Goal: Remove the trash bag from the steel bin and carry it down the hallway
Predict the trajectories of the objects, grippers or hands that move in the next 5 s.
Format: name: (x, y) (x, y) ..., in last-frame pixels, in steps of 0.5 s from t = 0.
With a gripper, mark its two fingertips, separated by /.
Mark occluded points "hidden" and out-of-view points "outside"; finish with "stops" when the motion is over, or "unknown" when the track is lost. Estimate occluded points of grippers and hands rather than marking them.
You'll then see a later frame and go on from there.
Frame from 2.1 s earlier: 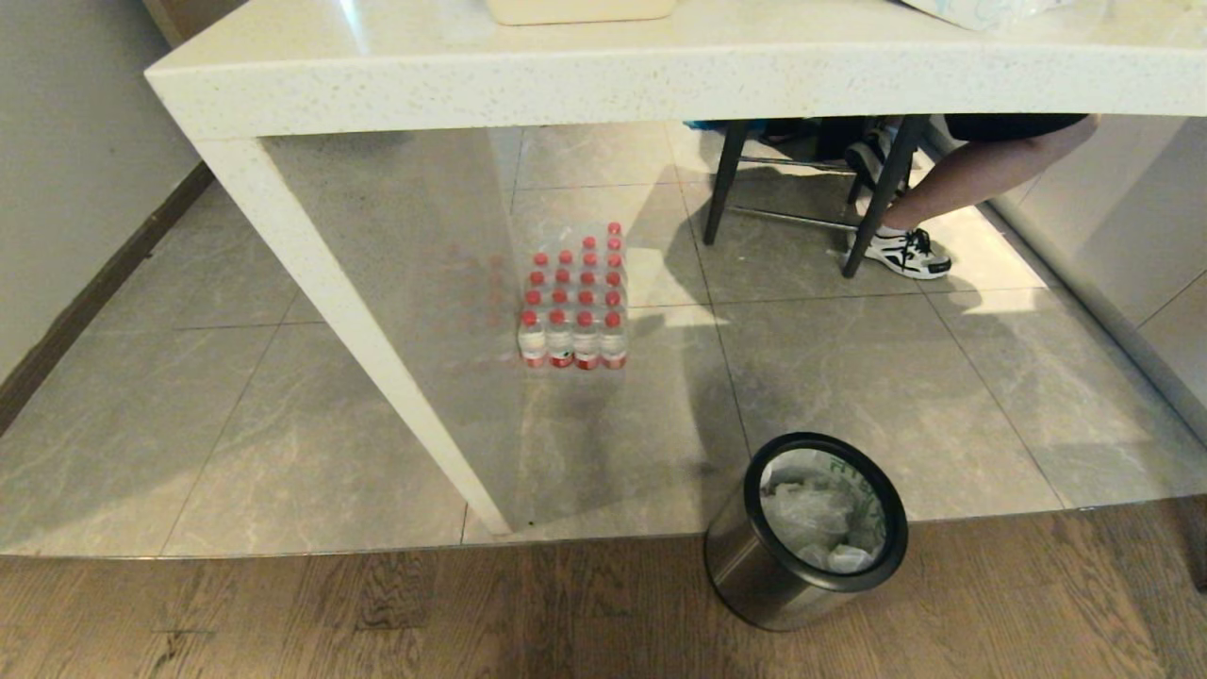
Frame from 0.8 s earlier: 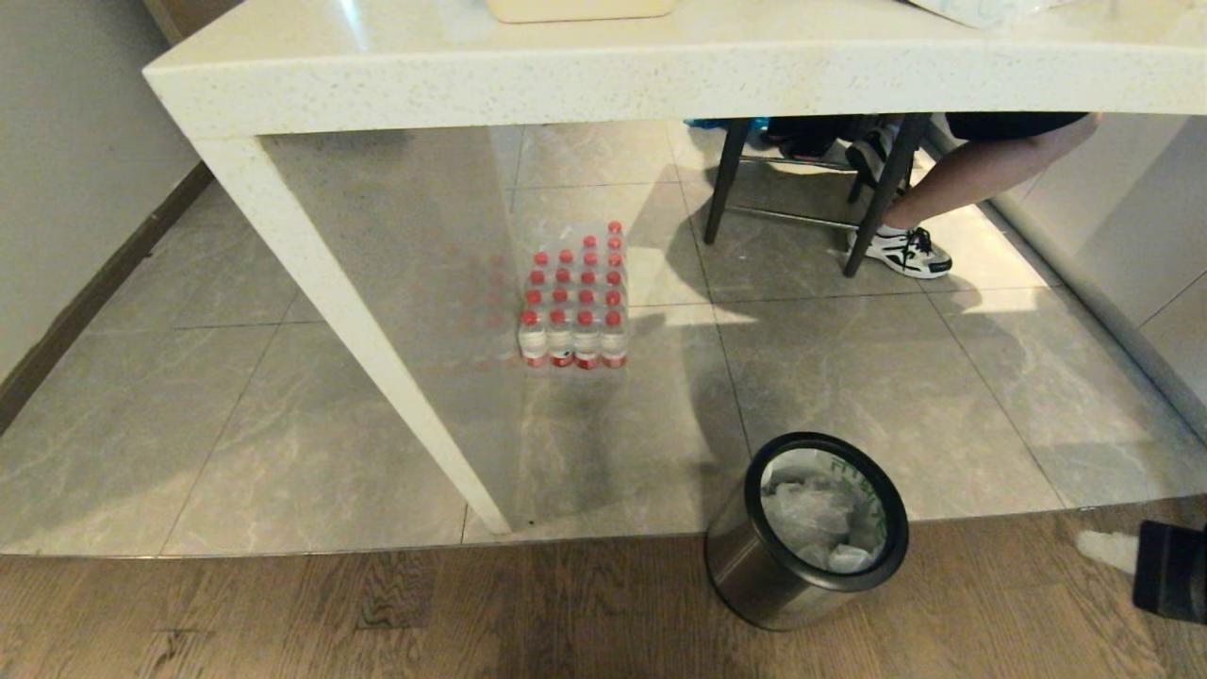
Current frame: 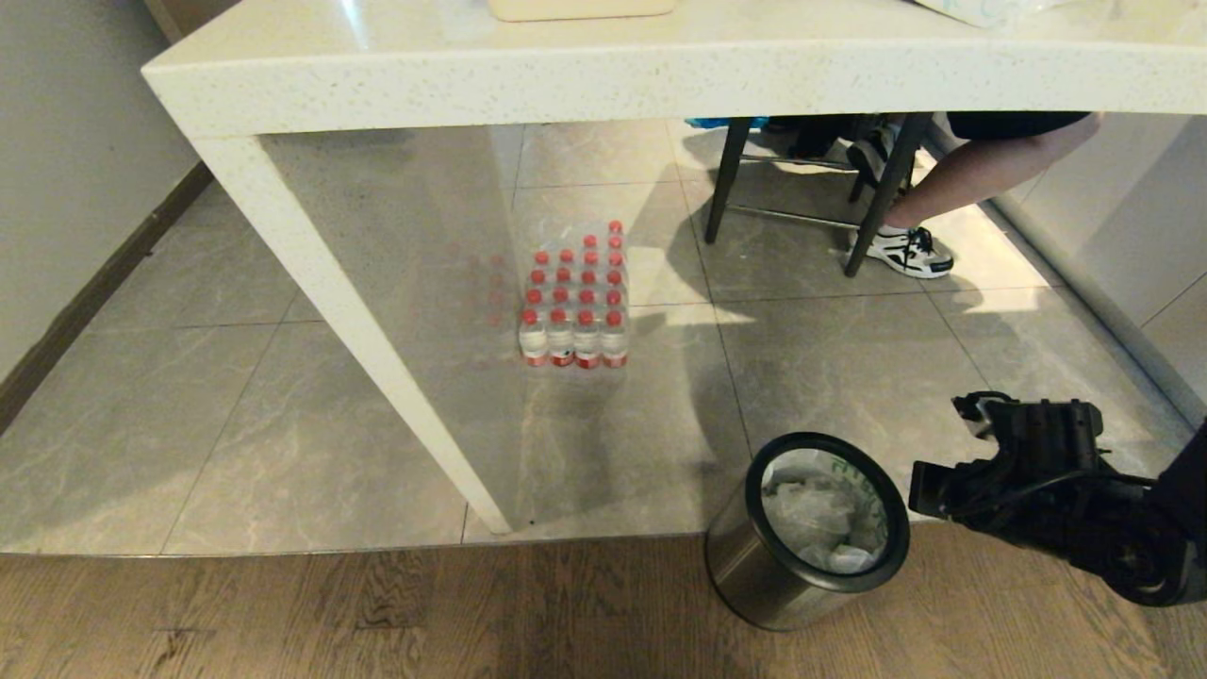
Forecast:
steel bin sleeve with black rim: (805, 530) (805, 530) (805, 530) (805, 530) (805, 530) (805, 530) (805, 530) (806, 529) (807, 522) (827, 497) (848, 471)
robot's right gripper: (909, 477)/(911, 478) (899, 488)/(916, 491) (901, 492)/(903, 492) (881, 489)/(925, 496) (865, 485)/(928, 494) (856, 487)/(926, 497) (844, 489)/(915, 499) (856, 490)/(893, 495) (877, 484)/(894, 486) (896, 458)/(914, 460) (920, 429)/(939, 431)

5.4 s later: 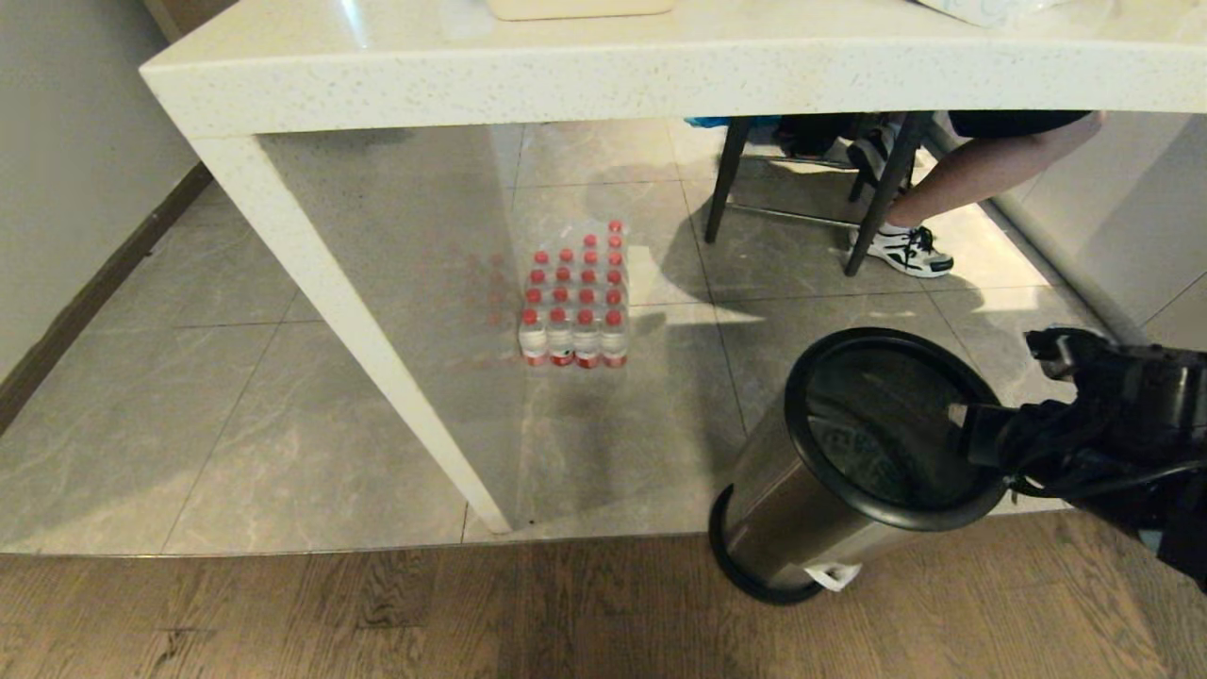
steel bin sleeve with black rim: (864, 451) (927, 463) (994, 473) (1061, 482) (1099, 477) (1103, 467) (1064, 470) (1037, 500) (1027, 512) stops
robot's right gripper: (955, 399)/(976, 402) (1026, 415)/(1050, 417) (1149, 454)/(1179, 459) outside outside outside (1173, 460)/(1193, 472) (1133, 498)/(1151, 509) (1110, 508)/(1152, 534) (1163, 495)/outside (1120, 463)/(1123, 464)

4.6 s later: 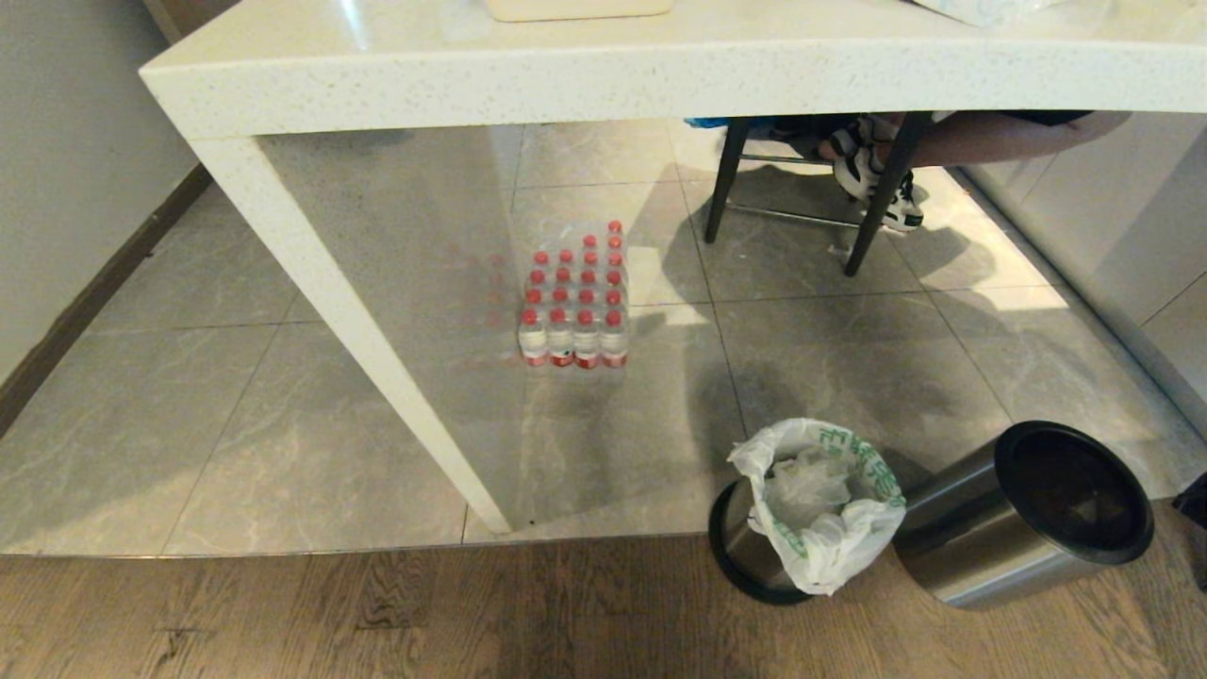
robot's right gripper: (1183, 487)/outside (1079, 460)/(1081, 461) (953, 503)/(955, 503) (876, 523)/(921, 519) (843, 531)/(906, 521) (835, 535)/(906, 524) (822, 528)/(894, 520) (798, 514)/(867, 509) (793, 527)/(863, 522) (792, 522)/(861, 521) (804, 525)/(848, 525)

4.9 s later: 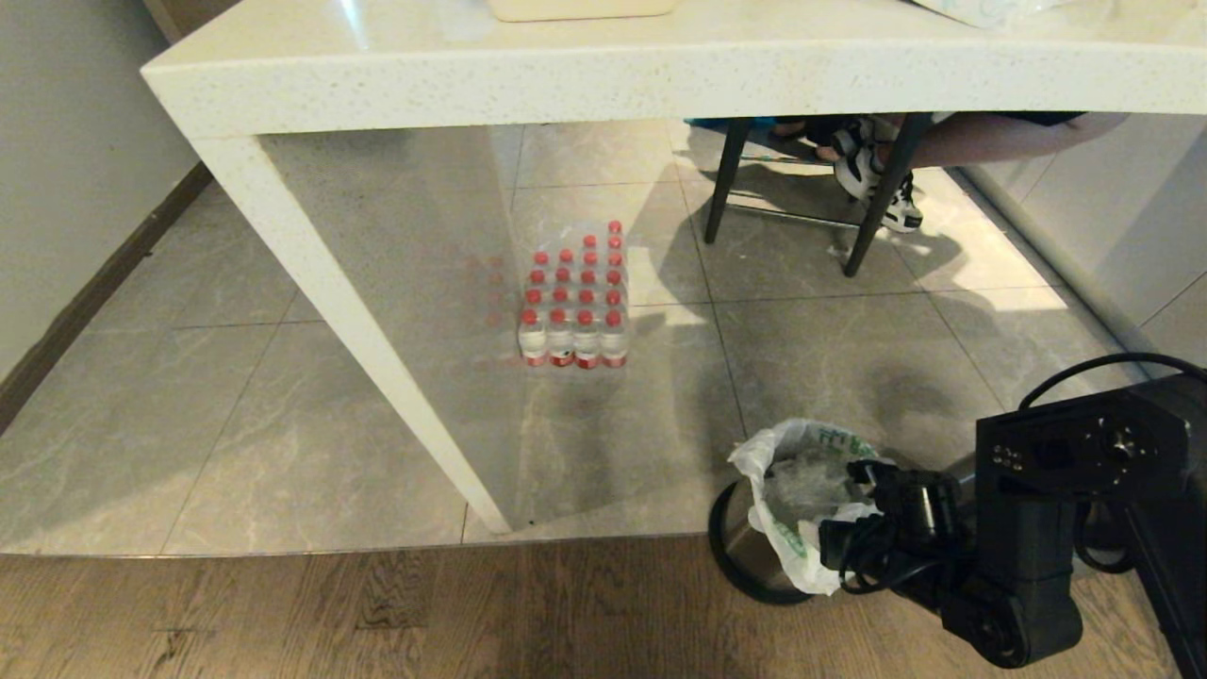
robot's right gripper: (801, 524)/(851, 525) (827, 523)/(828, 523) (810, 479)/(812, 479) (779, 470)/(781, 470) (773, 476)/(774, 476) (765, 489)/(795, 481) (753, 519)/(808, 500) (756, 524)/(821, 501) (768, 529)/(836, 501) (766, 537)/(835, 508) (764, 542)/(833, 513)

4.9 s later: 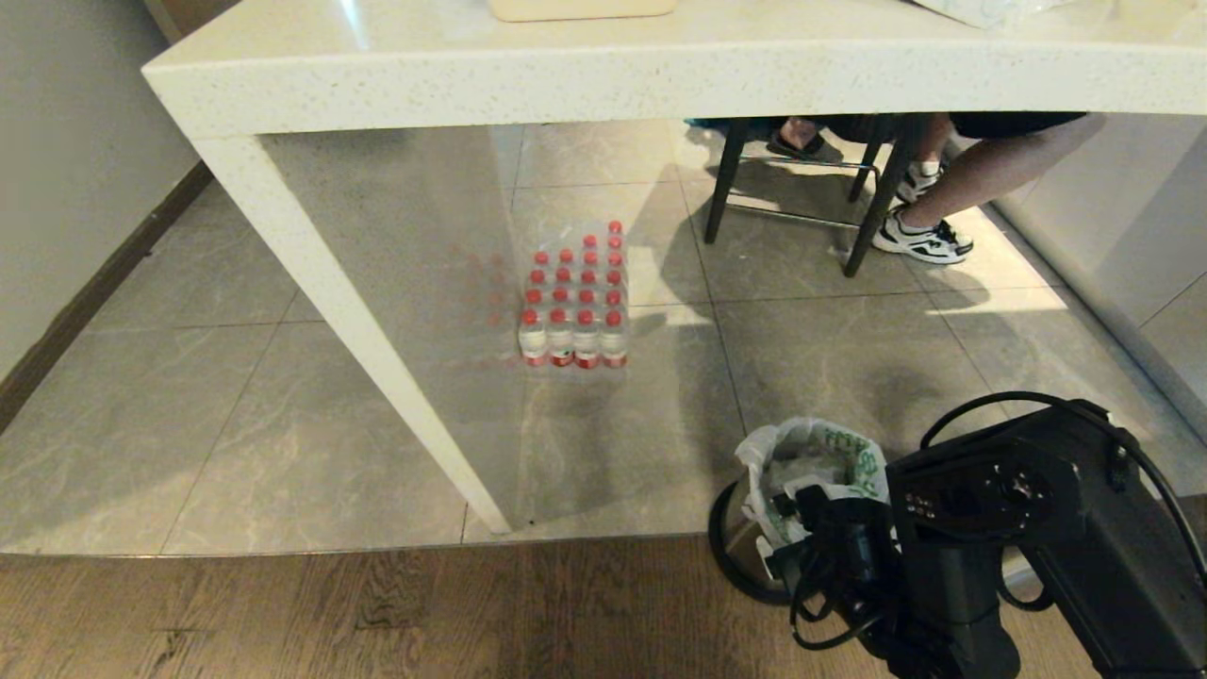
white trash bag with green print: (818, 498) (818, 498) (820, 495) (820, 494) (820, 494) (843, 491) (860, 484) (884, 465) (909, 415) (1059, 486) (1114, 563)
steel inner bin with black base: (798, 522) (798, 522) (799, 519) (800, 517) (800, 517) (822, 513) stops
dark-legged stool: (817, 166) (817, 166) (814, 161) (799, 161) (773, 166) stops
robot's right gripper: (764, 541)/(833, 513) (763, 540)/(832, 512) (762, 540)/(831, 511) (762, 538)/(831, 509) (780, 530)/(805, 520) (797, 516)/(799, 515) (805, 484)/(807, 483) (851, 442)/(854, 442) (932, 385)/(935, 384) (1141, 433)/(1145, 432) outside

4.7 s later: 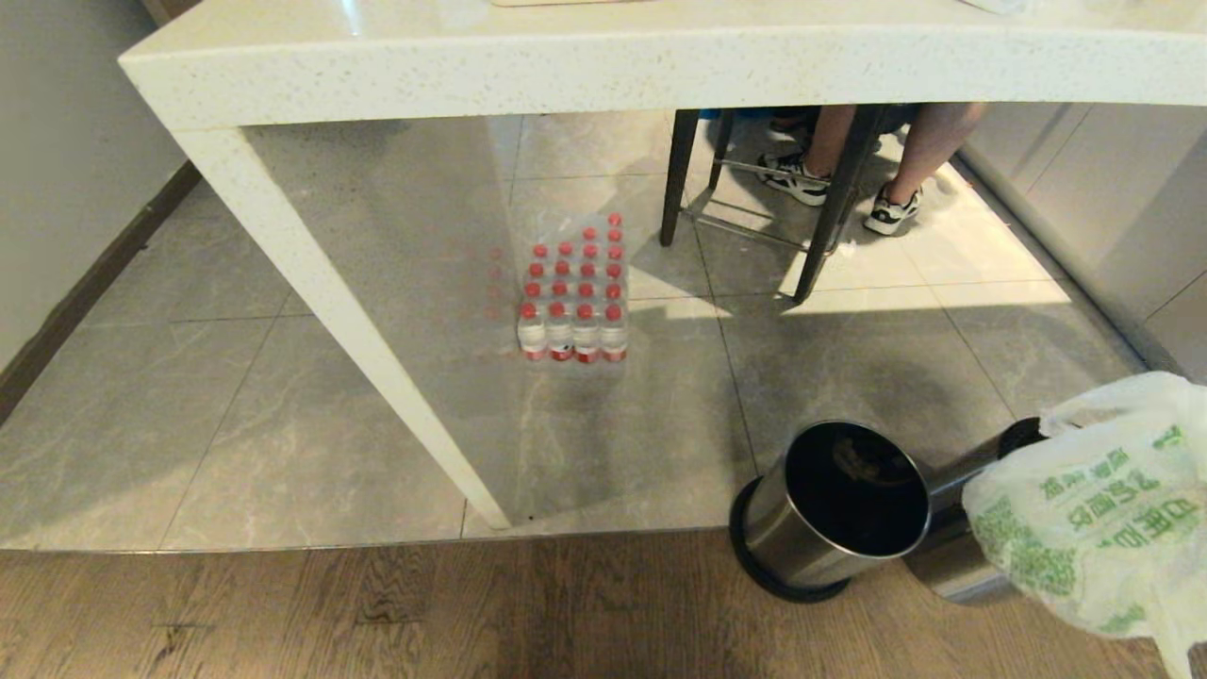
steel bin sleeve with black rim: (1032, 509) (1032, 509) (1032, 509) (1032, 509) (1032, 509) (1021, 520) (1006, 544) (995, 565) (994, 575) (1014, 574) (1047, 572)
white trash bag with green print: (1109, 509) (1116, 590) (1120, 657) (1104, 630) (1094, 609) (1097, 613) (1098, 622) (1099, 625) (1106, 630) (1124, 638) (1099, 628)
steel inner bin with black base: (830, 511) (830, 511) (830, 511) (830, 511) (830, 511) (826, 522) (818, 545) (812, 567) (816, 579) (835, 578) (879, 575)
dark-legged stool: (769, 172) (769, 172) (769, 172) (769, 172) (769, 172) (766, 191) (760, 227) (753, 259) (752, 277) (762, 277) (788, 275)

